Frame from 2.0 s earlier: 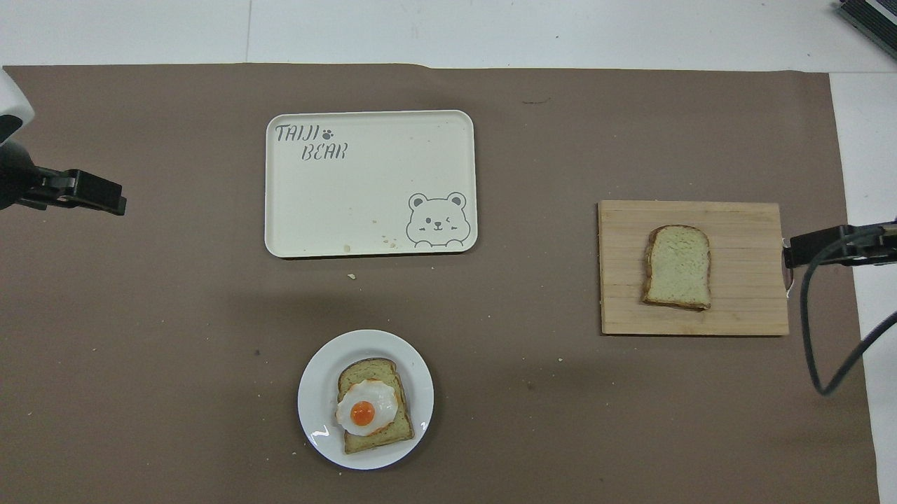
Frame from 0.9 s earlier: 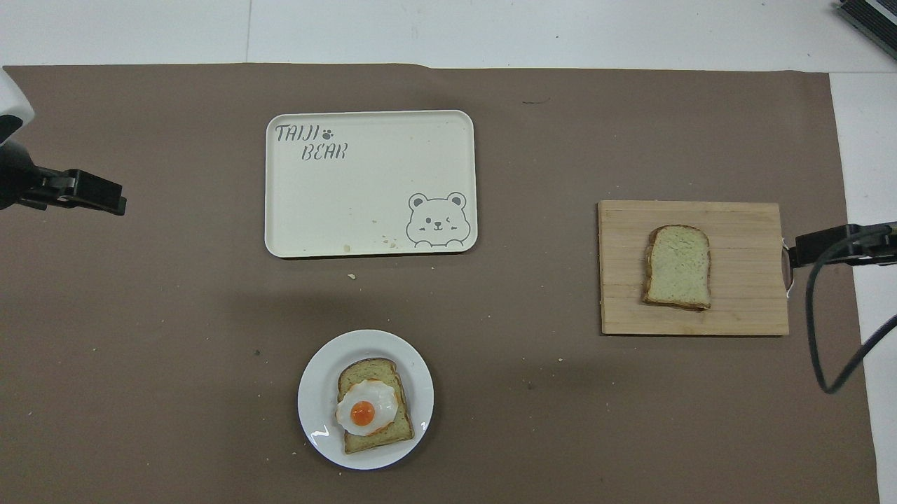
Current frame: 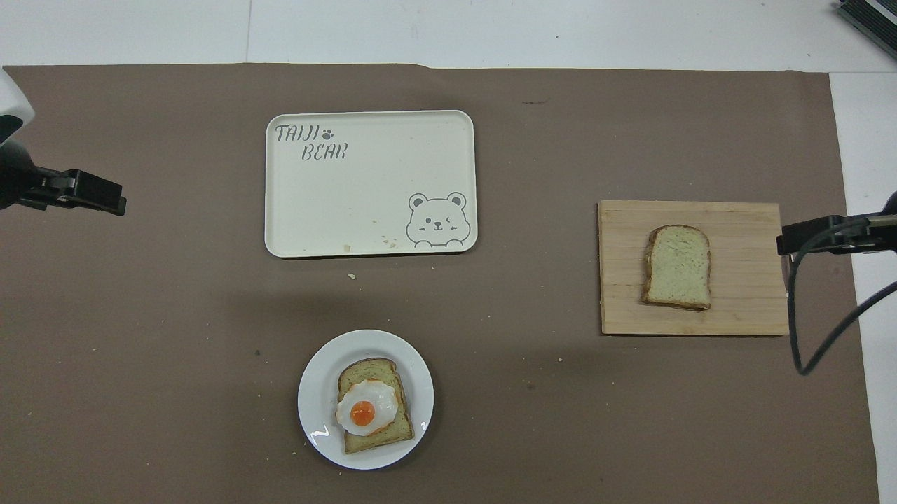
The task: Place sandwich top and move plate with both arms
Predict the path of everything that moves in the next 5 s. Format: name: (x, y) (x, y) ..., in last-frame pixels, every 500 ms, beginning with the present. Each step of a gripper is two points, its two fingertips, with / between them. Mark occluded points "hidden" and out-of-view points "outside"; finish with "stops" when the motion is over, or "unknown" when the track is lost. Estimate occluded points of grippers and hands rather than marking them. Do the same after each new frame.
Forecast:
plain bread slice: (677, 267) (677, 267) (677, 267) (677, 267) (677, 267) (677, 267) (676, 266) (670, 259) (652, 263) (580, 281) (454, 314)
robot's right gripper: (863, 243)/(783, 245) (837, 243)/(762, 245) (792, 244)/(730, 245) (760, 252)/(707, 250) (730, 261)/(684, 258) (711, 261)/(684, 260) (702, 259)/(699, 259) (696, 252)/(694, 252) (699, 249)/(697, 249) (600, 265)/(598, 265) (486, 299)/(484, 299)

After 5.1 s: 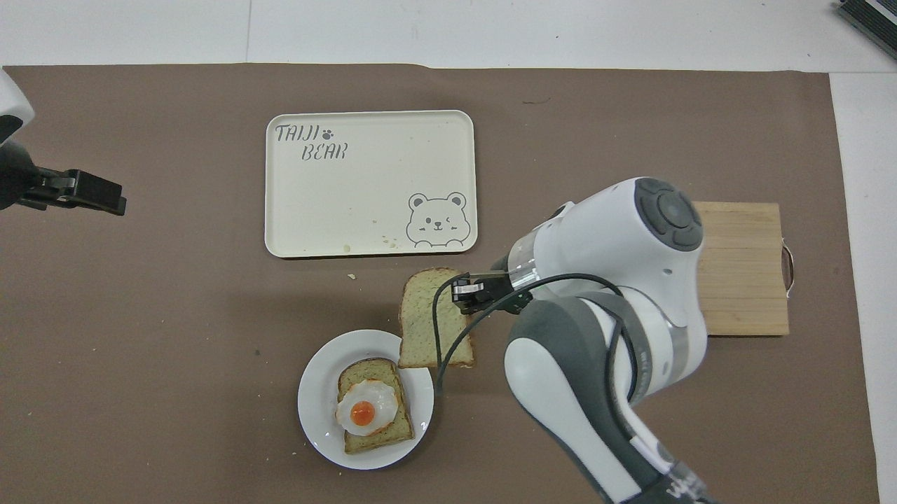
plain bread slice: (436, 319) (377, 365) (365, 391) stops
robot's left gripper: (117, 206)/(43, 202) (117, 206)/(43, 202) (117, 206)/(43, 202) (117, 206)/(43, 202) (119, 208)/(46, 204) (149, 223)/(90, 218) (226, 275)/(188, 268) (252, 314)/(221, 306) (267, 342)/(237, 333) (293, 383)/(268, 375) (318, 395)/(303, 390)
robot's right gripper: (469, 305)/(467, 305) (405, 350)/(403, 350) (389, 376)/(387, 376) (408, 375)/(386, 377) (498, 292)/(447, 294) (621, 251)/(568, 243) (703, 228)/(643, 217) (794, 238)/(726, 225) (879, 235)/(800, 225) (894, 249)/(813, 239) outside/(814, 257)

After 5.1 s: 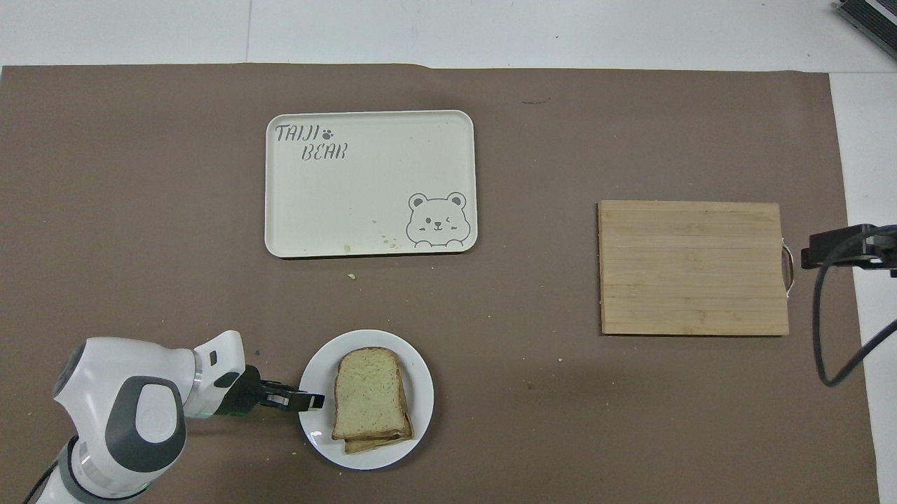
plain bread slice: (370, 395) (373, 406) (344, 349) (328, 253) (341, 181) (365, 166) stops
round white plate: (366, 399) (371, 402) (344, 348) (328, 257) (338, 188) (360, 172) stops
toast with fried egg: (374, 406) (378, 409) (353, 356) (339, 265) (349, 196) (372, 180) stops
robot's left gripper: (321, 398)/(307, 393) (329, 400)/(326, 399) (302, 354)/(300, 354) (284, 266)/(282, 267) (298, 201)/(296, 203) (328, 189)/(319, 194) (298, 170)/(265, 185) (231, 172)/(183, 177) (145, 195)/(79, 192) (106, 212)/(32, 206) (109, 213)/(36, 206)

